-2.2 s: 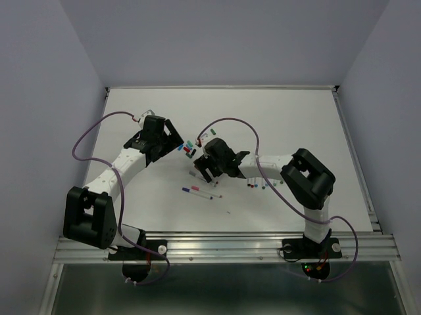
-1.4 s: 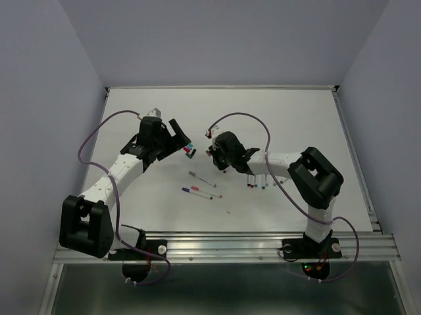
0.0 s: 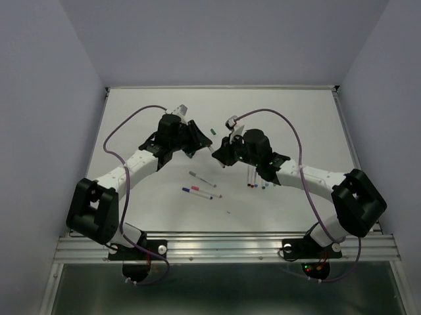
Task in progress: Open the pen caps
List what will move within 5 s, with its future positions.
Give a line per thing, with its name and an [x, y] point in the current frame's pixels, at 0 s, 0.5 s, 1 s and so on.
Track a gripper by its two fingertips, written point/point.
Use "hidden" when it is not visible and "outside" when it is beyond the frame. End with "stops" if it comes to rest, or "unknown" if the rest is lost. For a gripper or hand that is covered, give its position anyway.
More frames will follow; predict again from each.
white pen with dark red end: [216, 156] [217, 159] [219, 178] [228, 197] [239, 174] [245, 170] [246, 171] [246, 171] [246, 171] hidden [246, 171]
dark red pen cap: [209, 146] [210, 146] [198, 130] [180, 120] [177, 152] [178, 156] [180, 155] stops
robot's left gripper: [206, 144]/[211, 142] [210, 143]/[212, 143] [208, 143]/[210, 142] [180, 110]/[181, 109] [176, 149]/[177, 148] [176, 158]/[178, 157] [175, 157]/[183, 151] [167, 151]/[184, 140] [161, 148]/[178, 136] stops
robot's right gripper: [211, 154]/[213, 153] [213, 157]/[214, 156] [213, 166]/[215, 165] [223, 197]/[224, 196] [237, 172]/[239, 172] [240, 168]/[247, 168] [226, 166]/[245, 162] [210, 178]/[225, 165] [200, 178]/[215, 164] [198, 182]/[212, 167] [202, 177]/[203, 177]

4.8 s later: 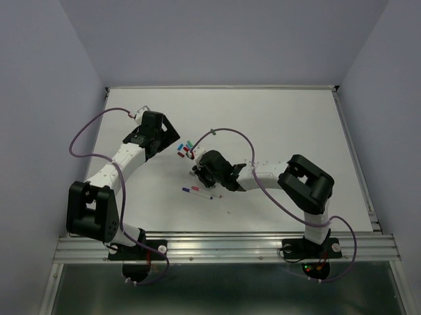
white pen with grey end: [205, 180] [213, 174] [219, 165] [221, 161] [219, 160] [217, 160] [215, 160] [213, 161] [202, 134] [205, 139] [209, 145]
grey pen cap: [192, 173] [205, 164] [213, 154] [214, 149] [212, 149] [210, 148] [209, 148] [208, 149] [194, 123] [198, 128] [201, 131]
robot's left gripper: [158, 148]/[176, 137] [157, 147]/[175, 135] [162, 143]/[179, 132] [180, 142]/[198, 133] [196, 143]/[213, 136] [202, 144]/[216, 138] [209, 141]/[210, 141] [205, 143]/[207, 142] [189, 111]/[191, 110] [195, 123]/[197, 122] [201, 127]/[203, 126]
robot's right gripper: [201, 178]/[203, 175] [209, 173]/[209, 173] [218, 159]/[218, 158] [220, 158]/[220, 158] [217, 157]/[218, 157] [214, 153]/[215, 153] [210, 150]/[210, 149] [206, 155]/[207, 155] [216, 202]/[216, 202] [202, 166]/[221, 156] [206, 146]/[207, 145]

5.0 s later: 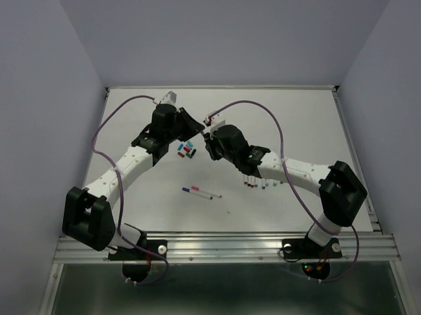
white pen with grey end: [209, 143] [220, 164] [232, 175] hidden [234, 174] [234, 174] [234, 174] hidden hidden [234, 174] [234, 174]
grey pen cap: [201, 132] [202, 122] hidden [184, 145] [184, 150] [185, 156] stops
robot's left gripper: [201, 128]/[203, 126] [202, 121]/[204, 119] [189, 117]/[191, 115] [182, 150]/[184, 149] [182, 151]/[184, 150] [183, 156]/[185, 155] [179, 160]/[190, 155] [178, 154]/[193, 148] [175, 151]/[193, 143] stops
robot's right gripper: [206, 146]/[209, 144] [218, 175]/[219, 174] [228, 182]/[230, 182] [233, 177]/[235, 177] [232, 176]/[241, 176] [229, 170]/[249, 168] [215, 179]/[233, 169] [215, 190]/[228, 174] [216, 199]/[227, 181] [211, 189]/[221, 174] [205, 191]/[212, 178]

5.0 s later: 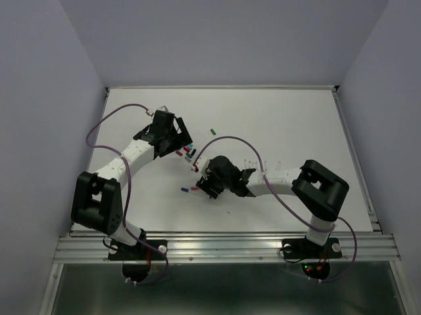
white pen with pink end: [209, 189] [209, 189] [211, 185] [218, 169] [220, 162] [218, 160] [216, 159] [216, 158] [225, 164] [237, 186] [244, 180]
pink pen cap: [194, 188] [194, 187] [198, 180] [209, 160] [212, 150] [211, 147] [210, 145] [210, 145] [216, 144] [193, 119] [182, 137]
robot's left gripper: [172, 150]/[190, 142] [172, 149]/[190, 141] [174, 149]/[192, 140] [191, 146]/[208, 140] [203, 147]/[217, 141] [208, 144]/[216, 141] [211, 143]/[213, 142] [211, 142]/[213, 141] [218, 143]/[220, 142] [184, 108]/[185, 107] [180, 143]/[182, 142]
robot's right gripper: [205, 191]/[212, 178] [204, 189]/[205, 186] [207, 186]/[208, 184] [218, 161]/[220, 159] [218, 155]/[220, 154] [214, 153]/[216, 152] [212, 152]/[215, 151] [211, 155]/[215, 153] [219, 161]/[220, 160] [226, 194]/[228, 194] [241, 174]/[243, 173]

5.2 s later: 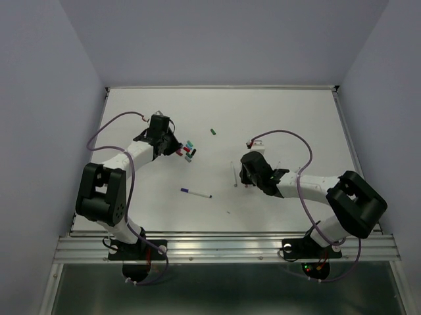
pink pen cap: [180, 148] [180, 154] [181, 157] [182, 160] stops
white pen with purple end: [199, 194] [199, 194] [199, 194] [199, 194] [199, 194] [199, 196] [204, 183] [206, 170] [204, 167] [203, 164] [202, 163]
purple pen cap: [184, 190] [184, 190] [184, 190] [184, 190] [184, 190] [185, 191] [194, 173] [198, 158] [196, 154] [195, 152] [194, 151]
robot's left gripper: [179, 148]/[181, 147] [179, 153]/[181, 152] [179, 156]/[182, 154] [174, 159]/[186, 152] [160, 146]/[177, 134] [155, 148]/[172, 136] [169, 151]/[185, 141] [187, 152]/[199, 145] [190, 151]/[199, 146] [193, 149]/[197, 147] [195, 148]/[197, 147]
robot's right gripper: [241, 173]/[243, 173] [236, 174]/[250, 173] [222, 176]/[240, 169] [211, 196]/[223, 181] [191, 201]/[201, 182] [194, 196]/[195, 195] [205, 183]/[205, 182] [203, 167]/[204, 167] [202, 162]/[203, 162] [200, 159]/[201, 159] [197, 158]/[198, 158]

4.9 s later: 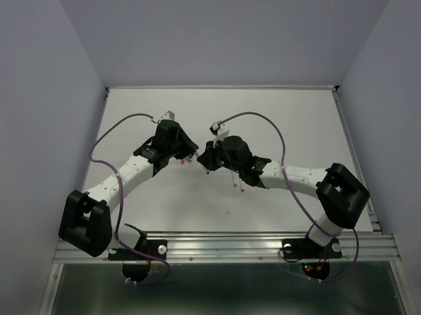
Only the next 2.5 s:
white pen with purple end: [201, 163] [203, 166] [216, 208] [226, 189] [234, 180] [232, 182]
purple pen cap: [194, 150] [195, 154] hidden hidden hidden [189, 162]
robot's left gripper: [195, 148]/[197, 147] [194, 151]/[197, 150] [182, 116]/[184, 114] [180, 148]/[182, 146] [183, 161]/[186, 160] [181, 166]/[189, 160]
robot's right gripper: [198, 157]/[199, 157] [199, 166]/[200, 165] [212, 207]/[213, 207] [222, 180]/[224, 180] [229, 177]/[232, 177] [223, 167]/[240, 164]

